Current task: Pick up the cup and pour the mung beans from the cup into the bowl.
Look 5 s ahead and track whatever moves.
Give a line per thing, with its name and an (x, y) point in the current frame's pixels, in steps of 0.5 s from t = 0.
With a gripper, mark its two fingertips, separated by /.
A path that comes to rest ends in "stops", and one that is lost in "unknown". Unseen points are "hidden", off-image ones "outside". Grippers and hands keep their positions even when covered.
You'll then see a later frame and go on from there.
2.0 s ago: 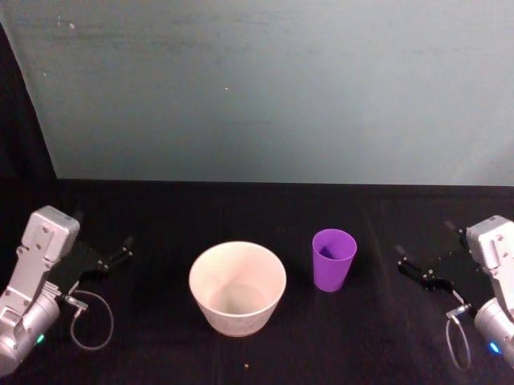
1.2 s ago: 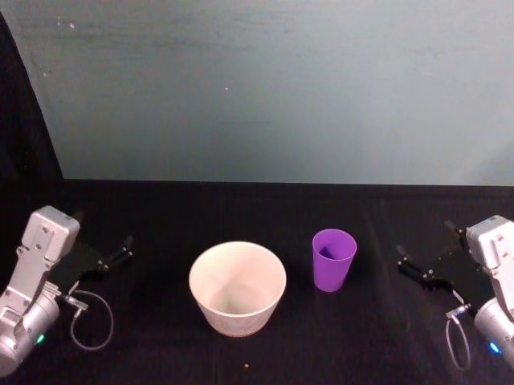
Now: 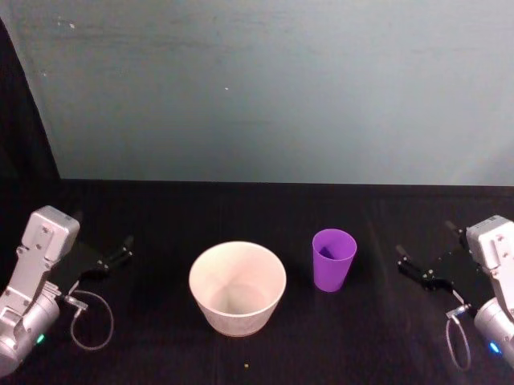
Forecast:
robot's right gripper: (402, 252)/(448, 229) (403, 255)/(450, 231) (407, 268)/(454, 243) (414, 289)/(459, 266) (385, 305)/(424, 280) (349, 291)/(386, 266) (329, 275)/(364, 251) (321, 267)/(355, 244) (310, 265)/(344, 242) stops

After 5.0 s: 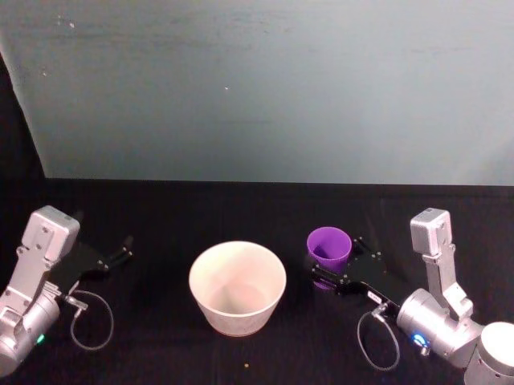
purple plastic cup: (328, 257) (327, 257) (341, 241) (355, 221) (364, 186) (366, 162) (366, 157) stops
robot's right gripper: (308, 262)/(341, 240) (311, 259)/(338, 241) (325, 245)/(352, 226) (338, 223)/(366, 205) (347, 188)/(376, 171) (348, 157)/(379, 139) stops

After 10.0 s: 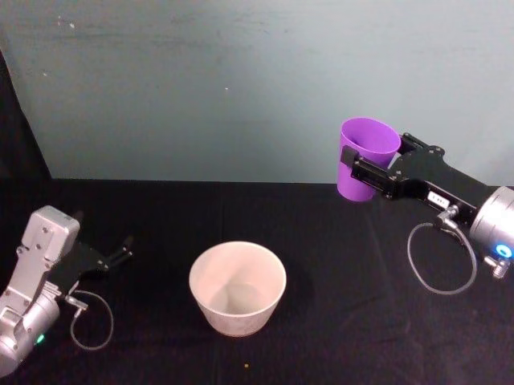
purple plastic cup: (366, 158) (360, 163) (328, 191) (303, 213) (297, 225) (295, 229) (290, 230) (283, 231) (281, 230) (291, 225) (316, 215)
green mung beans: hidden hidden hidden (309, 221) hidden (294, 237) (282, 244) (257, 265) (239, 293) (237, 296) (237, 296)
robot's right gripper: (348, 156)/(379, 139) (342, 162)/(372, 143) (311, 194)/(338, 173) (290, 233)/(311, 199) (287, 249)/(298, 210) (286, 250)/(287, 212) (282, 254)/(276, 217) (279, 254)/(266, 221) (280, 253)/(260, 226) (286, 248)/(269, 219) (309, 230)/(331, 192)

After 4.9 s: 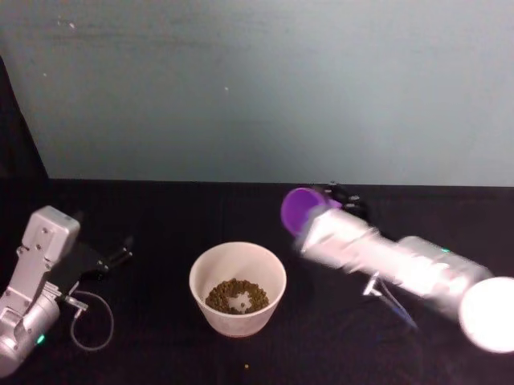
purple plastic cup: (309, 212) (343, 228) (336, 249) (333, 261) (333, 260) (332, 263) (328, 268) (327, 272) stops
robot's right gripper: (302, 233)/(321, 193) (331, 234)/(358, 207) (321, 253)/(345, 233) (318, 263)/(342, 244) (318, 262)/(342, 243) (318, 267)/(341, 246) (313, 272)/(336, 251) (310, 276)/(341, 248) (317, 260)/(351, 233) (380, 245)/(428, 229) (412, 251)/(464, 240)

